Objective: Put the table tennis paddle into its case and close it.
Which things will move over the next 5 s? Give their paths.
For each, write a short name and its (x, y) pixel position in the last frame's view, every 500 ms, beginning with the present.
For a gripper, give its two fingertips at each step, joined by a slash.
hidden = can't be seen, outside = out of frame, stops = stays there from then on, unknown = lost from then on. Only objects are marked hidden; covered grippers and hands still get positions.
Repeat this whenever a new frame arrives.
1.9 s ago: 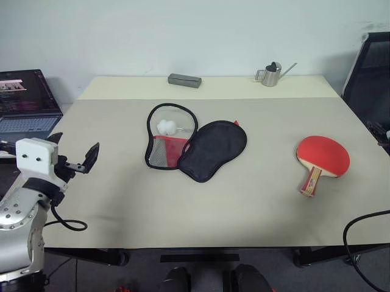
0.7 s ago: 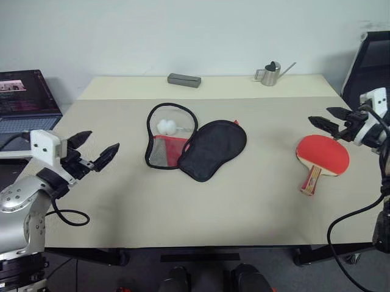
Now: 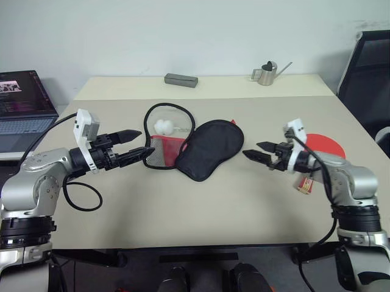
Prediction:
red and black paddle case: (194, 144) (194, 144) (190, 143) (190, 142) (191, 145) (200, 150) (206, 150) (205, 146) (204, 143) stops
white plush zipper charm: (165, 127) (165, 127) (165, 127) (165, 127) (164, 126) (170, 127) stops
left gripper: (142, 133)/(155, 148) (141, 135)/(154, 152) (141, 137)/(153, 154) (141, 142)/(153, 160) (143, 144)/(155, 163) (148, 145)/(159, 166) (152, 148)/(163, 169) (154, 148)/(164, 169) (156, 148)/(166, 170) (158, 147)/(168, 167) (164, 146)/(173, 166)
right gripper: (242, 151)/(256, 144) (220, 158)/(232, 151) (199, 161)/(210, 158) (200, 165)/(205, 163) (208, 170)/(211, 168) (228, 174)/(231, 172) (242, 168)/(245, 166) (242, 159)/(245, 156) (241, 150)/(245, 147) (243, 139)/(246, 131) (249, 139)/(257, 130)

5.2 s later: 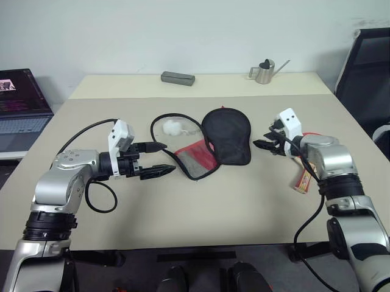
red table tennis paddle: (317, 159) (317, 159) (317, 159) (315, 158) (303, 150) (301, 146) (283, 111) (246, 119) (234, 122) (225, 126) (224, 130)
left gripper: (167, 146)/(176, 167) (193, 144)/(197, 169) (196, 143)/(200, 168) (195, 143)/(198, 168) (194, 143)/(197, 167) (184, 136)/(190, 160) (169, 136)/(179, 158) stops
right gripper: (253, 142)/(263, 135) (283, 155)/(311, 147) (284, 163)/(313, 159) (289, 165)/(315, 163) (295, 162)/(307, 162) (292, 159)/(304, 159) (278, 132)/(291, 131) (243, 137)/(254, 136) (232, 140)/(244, 138) (225, 143)/(236, 141) (216, 140)/(237, 137)

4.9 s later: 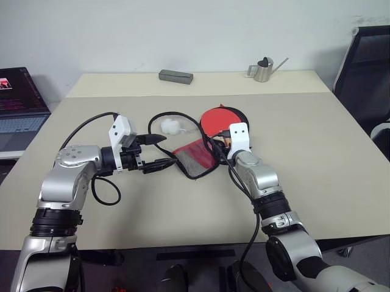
red and black paddle case: (204, 141) (204, 141) (204, 141) (204, 141) (211, 138) (225, 132) (229, 133) (227, 134) (227, 134) (226, 133) (222, 133)
left gripper: (167, 138)/(177, 160) (165, 136)/(176, 158) (137, 131)/(155, 147) (122, 143)/(143, 153) (160, 133)/(179, 143) (199, 116)/(217, 127) (219, 111)/(237, 124) (202, 112)/(216, 127) (175, 119)/(187, 135) (171, 122)/(184, 138) (165, 128)/(178, 145)
right gripper: (218, 143)/(237, 141) (210, 127)/(238, 121) (233, 136)/(250, 119) (247, 142)/(255, 116) (257, 137)/(268, 115) (269, 135)/(282, 114) (269, 139)/(284, 121) (255, 140)/(272, 129) (243, 136)/(260, 131) (234, 140)/(246, 135) (231, 140)/(237, 139)

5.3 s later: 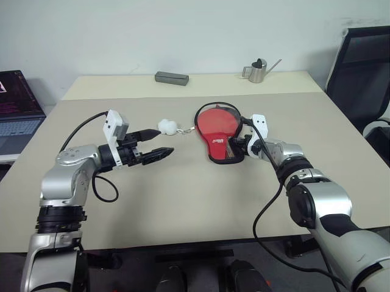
red table tennis paddle: (218, 130) (214, 135) (215, 157) (211, 174) (213, 179) stops
red and black paddle case: (220, 132) (215, 138) (216, 162) (213, 181) (215, 187) stops
white plush zipper charm: (172, 127) (172, 127) (174, 129) (174, 140) (180, 143) stops
left gripper: (161, 132)/(174, 148) (157, 160)/(166, 180) (162, 182)/(168, 206) (168, 189)/(171, 215) (170, 190)/(173, 216) (172, 191)/(175, 216) (169, 180)/(176, 203) (163, 162)/(175, 180) (165, 146)/(179, 162) (169, 128)/(186, 143) (176, 135)/(192, 147)
right gripper: (229, 141)/(232, 141) (222, 147)/(226, 148) (224, 170)/(228, 172) (223, 192)/(227, 194) (225, 196)/(229, 198) (228, 195)/(235, 194) (226, 190)/(234, 179) (220, 184)/(229, 159) (211, 180)/(222, 159) (205, 173)/(220, 157) (202, 174)/(217, 158)

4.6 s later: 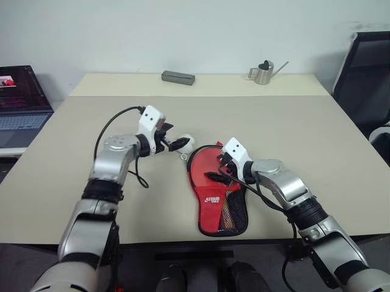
white plush zipper charm: (182, 145) (182, 145) (180, 146) (167, 158) (160, 150) (169, 144) (180, 137) (186, 133) hidden hidden hidden
left gripper: (174, 125)/(190, 139) (177, 137)/(193, 149) (179, 147)/(187, 152) (166, 159)/(173, 164) (161, 153)/(168, 157) (168, 145)/(175, 150) (178, 138)/(184, 142) (183, 133)/(189, 137) (194, 130)/(200, 134) (208, 127)/(214, 131) (225, 131)/(232, 136)
right gripper: (204, 174)/(218, 158) (201, 174)/(216, 158) (200, 175)/(216, 160) (202, 181)/(219, 166) (193, 174)/(208, 160) (191, 175)/(207, 161) (191, 178)/(208, 164) (190, 182)/(208, 167) (193, 185)/(211, 170) (196, 189)/(215, 174) (196, 192)/(215, 177)

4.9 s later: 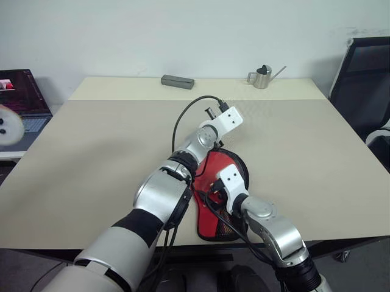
white plush zipper charm: hidden hidden (222, 138) (227, 140) (233, 142) (234, 142) (234, 142) (234, 142) (233, 142) (232, 141) (236, 141)
left gripper: (224, 129)/(230, 133) (233, 139)/(240, 145) (208, 117)/(225, 131) (196, 128)/(210, 142) (184, 138)/(195, 153) (196, 144)/(204, 163) (209, 152)/(218, 171) (218, 157)/(227, 177) (217, 159)/(226, 178) stops
right gripper: (196, 192)/(215, 177) (196, 192)/(214, 178) (193, 189)/(210, 173) (198, 188)/(215, 174) (204, 186)/(220, 174) (216, 172)/(231, 158) (230, 152)/(246, 138) (236, 139)/(251, 126) (233, 140)/(246, 128) (230, 141)/(240, 130) (234, 142)/(240, 135)

